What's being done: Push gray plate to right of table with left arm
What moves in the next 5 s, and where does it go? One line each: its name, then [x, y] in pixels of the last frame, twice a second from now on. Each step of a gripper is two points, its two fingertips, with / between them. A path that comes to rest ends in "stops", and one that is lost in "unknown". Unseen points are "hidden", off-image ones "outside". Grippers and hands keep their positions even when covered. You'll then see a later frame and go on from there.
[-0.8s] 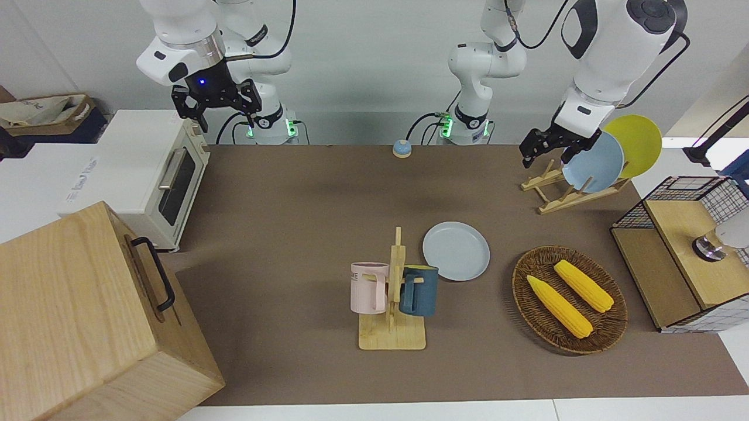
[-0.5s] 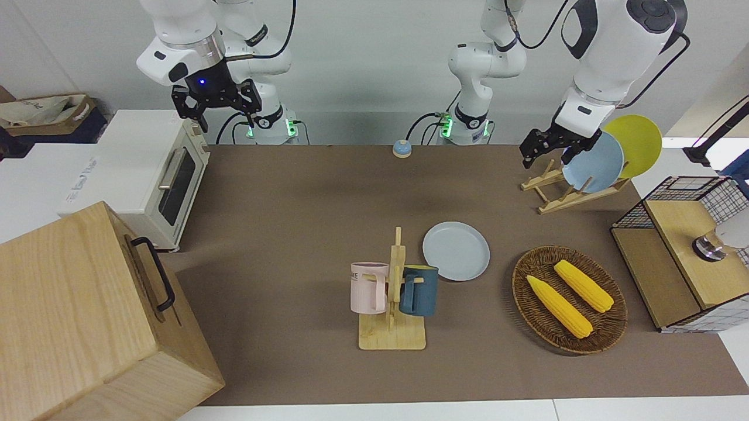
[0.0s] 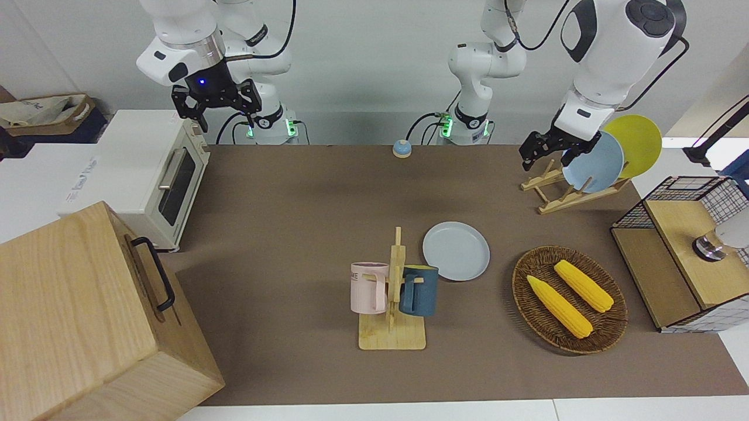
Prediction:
robot's left gripper: [527, 170]/[562, 165] [526, 178]/[561, 173] [509, 211]/[541, 204] [492, 229]/[522, 221] [482, 243]/[511, 235] [475, 249]/[502, 242] [476, 249]/[493, 245] [480, 249]/[487, 247] stops

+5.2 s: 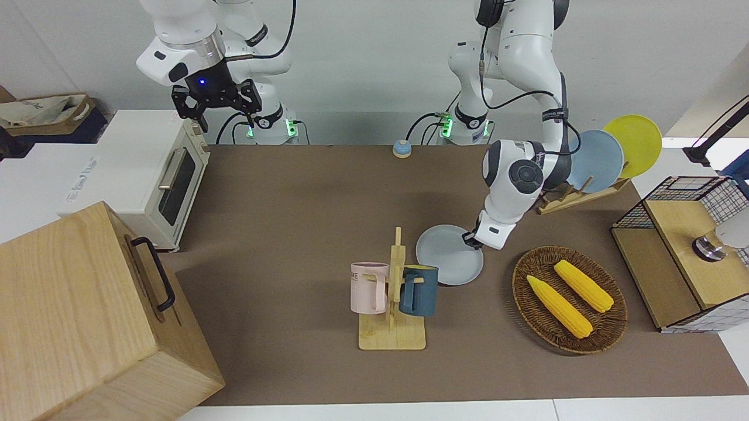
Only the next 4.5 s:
gray plate: [449, 255] [416, 250] [385, 241] [366, 234] [347, 226] stops
robot's left gripper: [478, 246]/[479, 246] [446, 241]/[447, 241] [410, 230]/[411, 229] [388, 220]/[389, 220] [372, 214]/[373, 214] [366, 215]/[374, 212] [360, 219]/[386, 208] [401, 204]/[431, 194] [475, 179]/[510, 172] [532, 162]/[568, 156]

